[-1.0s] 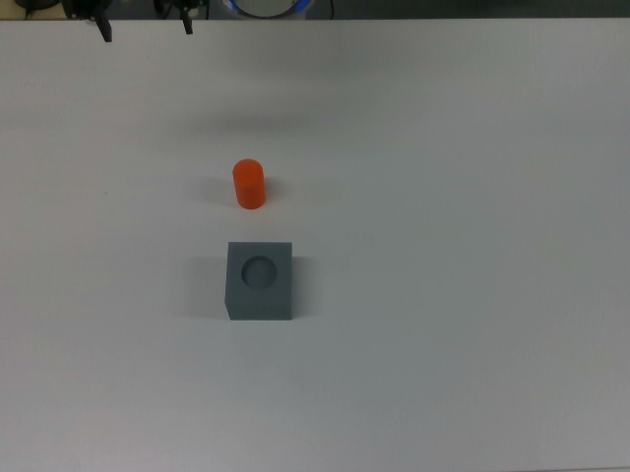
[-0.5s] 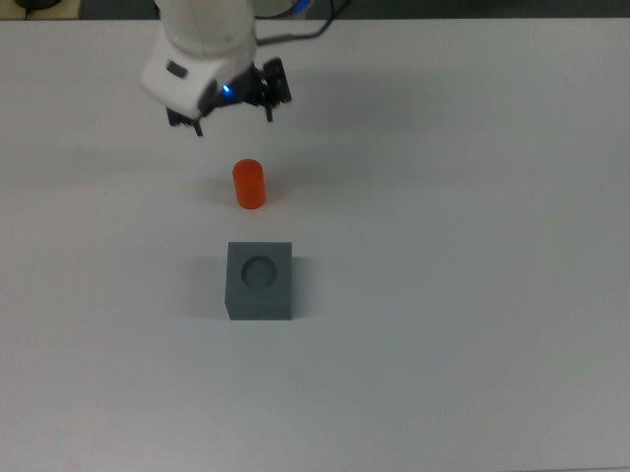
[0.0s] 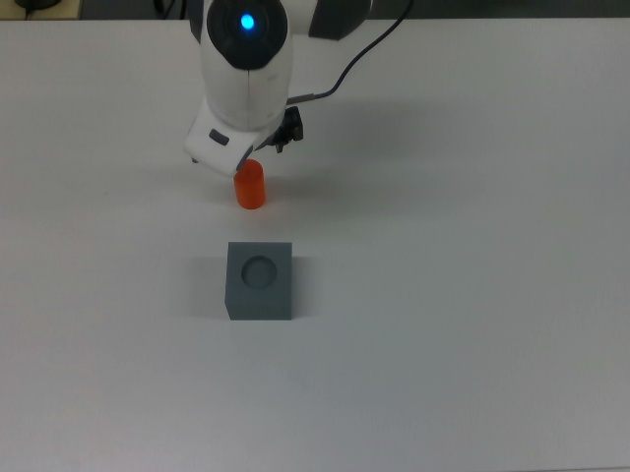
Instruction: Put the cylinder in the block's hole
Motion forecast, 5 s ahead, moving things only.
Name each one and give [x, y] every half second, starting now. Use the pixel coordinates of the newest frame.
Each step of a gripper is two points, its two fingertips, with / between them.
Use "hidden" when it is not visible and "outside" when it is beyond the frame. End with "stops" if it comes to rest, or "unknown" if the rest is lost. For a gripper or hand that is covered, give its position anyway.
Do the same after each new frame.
orange cylinder: [249, 184] [249, 184] [253, 184] [245, 195] [231, 210] [246, 234] [252, 249] [261, 253] [261, 262] stops
gripper: [218, 160]/[276, 148] [217, 167]/[272, 155] [234, 174]/[267, 167] [230, 182]/[261, 176] [206, 192]/[242, 188] [227, 215]/[263, 213] [232, 235]/[267, 232] [245, 236]/[280, 232] [238, 235]/[286, 229] [209, 208]/[279, 202] [156, 117]/[228, 118]

